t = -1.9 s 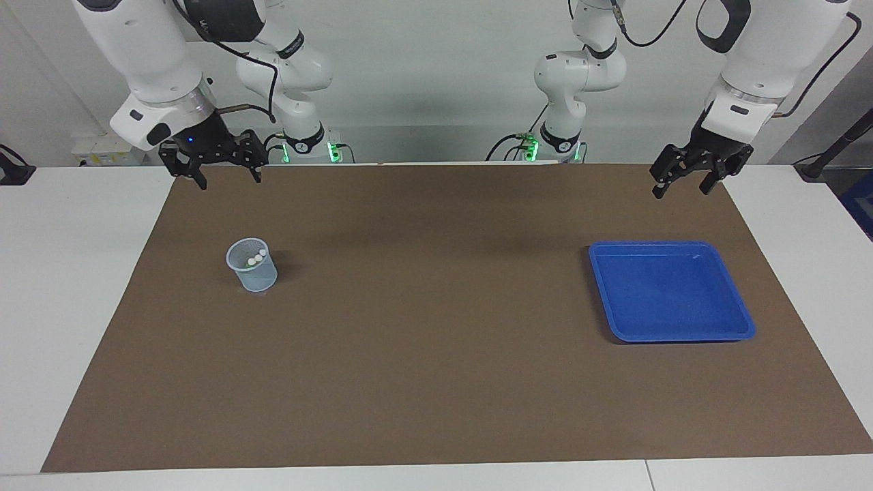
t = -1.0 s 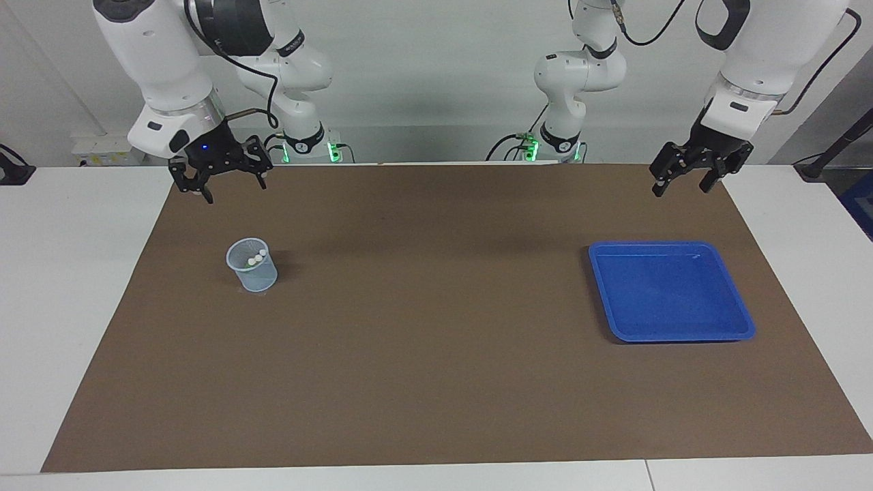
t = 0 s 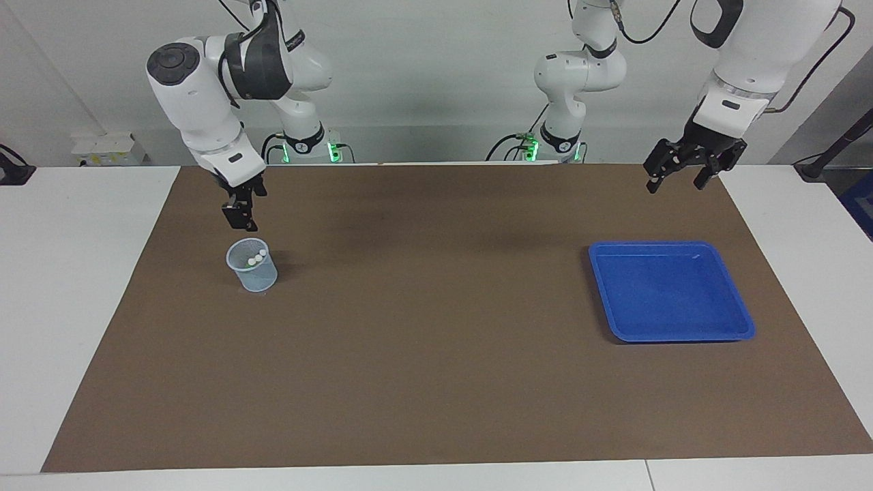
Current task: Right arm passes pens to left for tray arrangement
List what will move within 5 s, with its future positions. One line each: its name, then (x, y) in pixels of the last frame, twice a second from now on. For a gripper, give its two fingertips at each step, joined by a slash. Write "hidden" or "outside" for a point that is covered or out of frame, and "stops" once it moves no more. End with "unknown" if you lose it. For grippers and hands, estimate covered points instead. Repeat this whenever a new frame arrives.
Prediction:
green pen: (255, 273) (255, 273) (255, 273) (255, 273) (255, 273) (254, 272) (248, 271) (236, 261) (223, 206) (321, 186) (405, 184)
robot's left gripper: (654, 189)/(698, 185) (652, 187)/(695, 183) (641, 185)/(684, 182) (597, 183)/(631, 180) (568, 190)/(591, 184) (546, 197)/(560, 187) (536, 198)/(546, 185) (528, 209)/(527, 191) (534, 212)/(529, 192) (547, 215)/(535, 194) (535, 216)/(519, 192)
robot's right gripper: (252, 229)/(261, 195) (258, 254)/(252, 232) (251, 266)/(246, 257) (249, 267)/(244, 258) (252, 266)/(246, 257) (252, 264)/(248, 258) (242, 262)/(239, 256) (218, 246)/(217, 239) (201, 191)/(206, 184) (288, 160)/(296, 153) (381, 172)/(388, 168)

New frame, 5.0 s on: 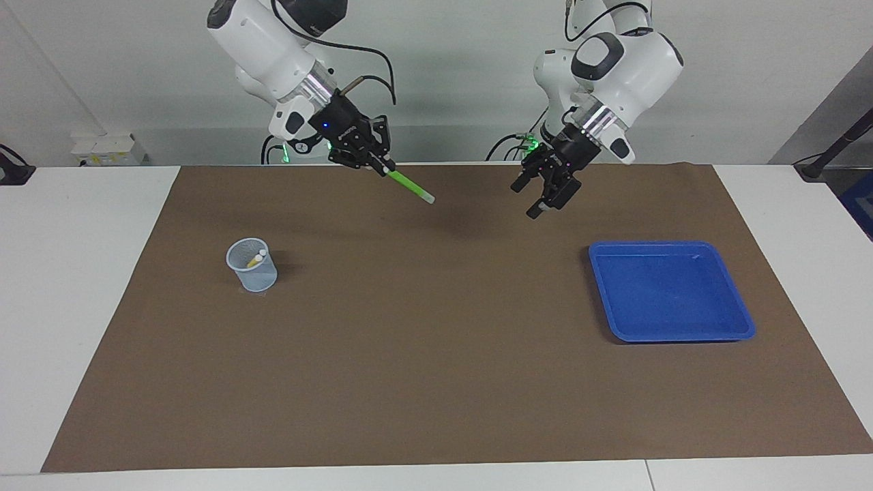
green pen: (411, 185) (464, 191) (469, 192) (468, 193) (466, 194) (462, 192) (462, 191) (461, 188) (465, 186) (519, 187) (583, 203)
robot's left gripper: (531, 215)/(515, 191) (492, 206)/(478, 181) (477, 204)/(465, 179) (476, 205)/(464, 181) (469, 203)/(460, 184) (459, 197)/(457, 191) (459, 195)/(457, 191) (458, 192)/(457, 187) (461, 190)/(461, 185) (513, 187)/(518, 185) (585, 195)/(592, 195)
robot's right gripper: (386, 173)/(394, 169) (445, 176)/(451, 174) (445, 178)/(452, 175) (446, 178)/(452, 176) (446, 178)/(452, 175) (442, 177)/(448, 174) (442, 177)/(448, 174) (441, 176)/(450, 171) (391, 195)/(426, 176) (318, 220)/(352, 194) (289, 246)/(301, 213)

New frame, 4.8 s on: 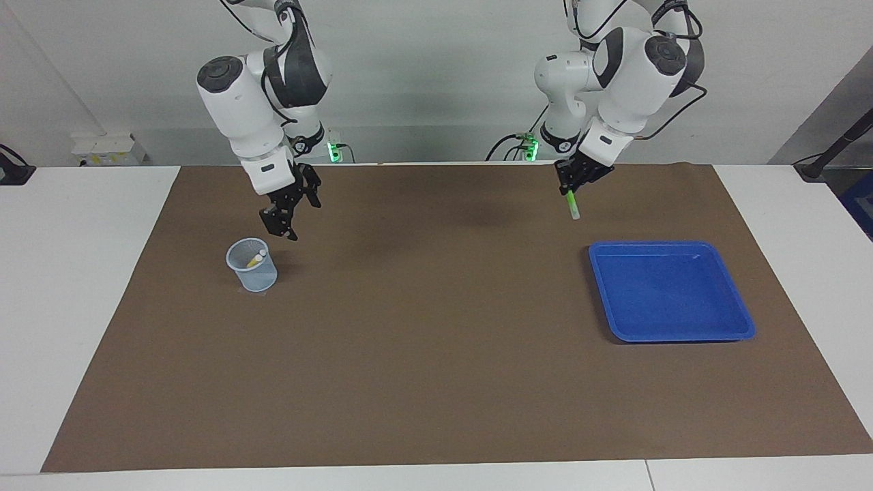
green pen: (570, 195) (609, 220) (626, 247) (626, 270) (624, 281) stops
yellow pen: (252, 269) (252, 269) (252, 269) (252, 269) (252, 270) (249, 270) (234, 258) (239, 226) (298, 199) (372, 184) (435, 174)
robot's left gripper: (563, 192)/(570, 192) (608, 212)/(615, 212) (624, 248)/(631, 247) (623, 268)/(630, 268) (619, 282)/(626, 282) (608, 283)/(629, 281) (608, 285)/(642, 280) (604, 280)/(638, 275) (589, 262)/(617, 249) (557, 249)/(565, 224) (549, 228)/(539, 198)
robot's right gripper: (295, 237)/(317, 207) (270, 250)/(264, 222) (266, 265)/(253, 245) (265, 265)/(254, 249) (258, 262)/(253, 253) (249, 259)/(246, 253) (227, 244)/(225, 237) (213, 209)/(217, 202) (284, 190)/(290, 183) (368, 168)/(375, 162) (420, 164)/(427, 160)

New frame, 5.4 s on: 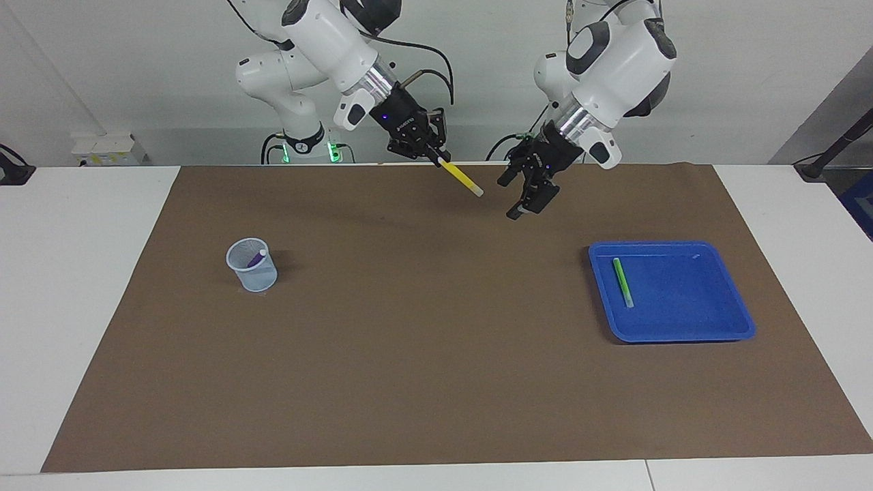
yellow pen: (461, 177) (464, 174) (467, 173) (470, 172) (471, 173) (471, 170) (471, 167) (468, 159) (477, 158) (543, 167) (613, 177)
robot's left gripper: (511, 216)/(502, 185) (498, 202)/(488, 172) (489, 197)/(479, 167) (473, 188)/(466, 161) (469, 186)/(465, 168) (468, 180)/(466, 170) (469, 178)/(468, 171) (465, 172)/(464, 166) (473, 171)/(474, 165) (531, 174)/(535, 171) (610, 184)/(616, 183)
robot's right gripper: (442, 164)/(449, 160) (446, 161)/(453, 157) (447, 161)/(454, 157) (452, 160)/(459, 156) (451, 160)/(459, 156) (451, 160)/(458, 156) (452, 157)/(459, 153) (443, 162)/(462, 151) (409, 173)/(444, 156) (366, 194)/(402, 172) (309, 216)/(339, 189)

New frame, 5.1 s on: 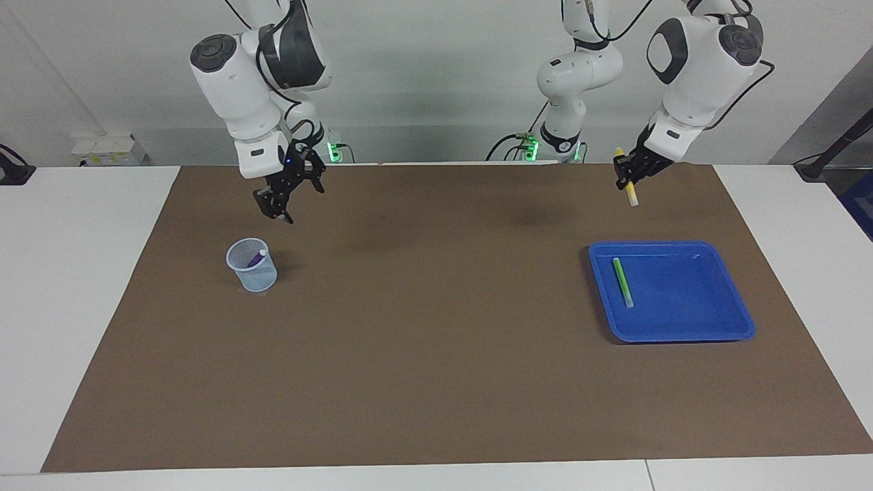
yellow pen: (628, 179) (648, 212) (653, 241) (651, 259) (649, 270) (650, 274) stops
robot's left gripper: (621, 187)/(628, 186) (645, 223)/(652, 223) (650, 250)/(657, 249) (643, 270)/(650, 270) (645, 277)/(652, 277) (643, 279)/(663, 278) (636, 278)/(670, 272) (635, 275)/(669, 269) (626, 261)/(655, 252) (606, 236)/(633, 225) (596, 216)/(618, 203)
robot's right gripper: (292, 220)/(320, 192) (254, 232)/(275, 208) (258, 253)/(278, 233) (254, 260)/(273, 241) (257, 262)/(274, 245) (258, 262)/(271, 246) stops

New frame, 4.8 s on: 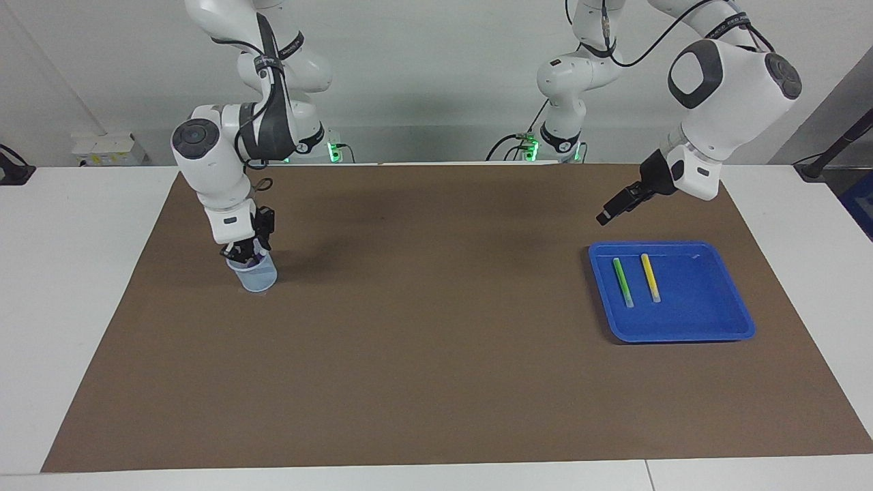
purple pen: (254, 265) (254, 265) (254, 265) (254, 265) (257, 261) (266, 241) (289, 221) (382, 212) (458, 205) (490, 201) (494, 200)
robot's left gripper: (603, 222)/(626, 209) (579, 207)/(601, 193) (575, 195)/(593, 180) (567, 194)/(585, 178) (569, 195)/(585, 179) (569, 196)/(582, 179) (573, 208)/(565, 181) (557, 210)/(540, 179) (529, 203)/(509, 170) (506, 201)/(487, 170) (500, 202)/(481, 176)
robot's right gripper: (254, 261)/(265, 248) (258, 261)/(269, 248) (258, 261)/(268, 249) (259, 260)/(266, 251) (260, 257)/(265, 251) (241, 238)/(247, 232) (280, 222)/(287, 216) (371, 210)/(378, 207) (447, 206)/(453, 205) (473, 196)/(479, 195) (470, 198)/(476, 197)

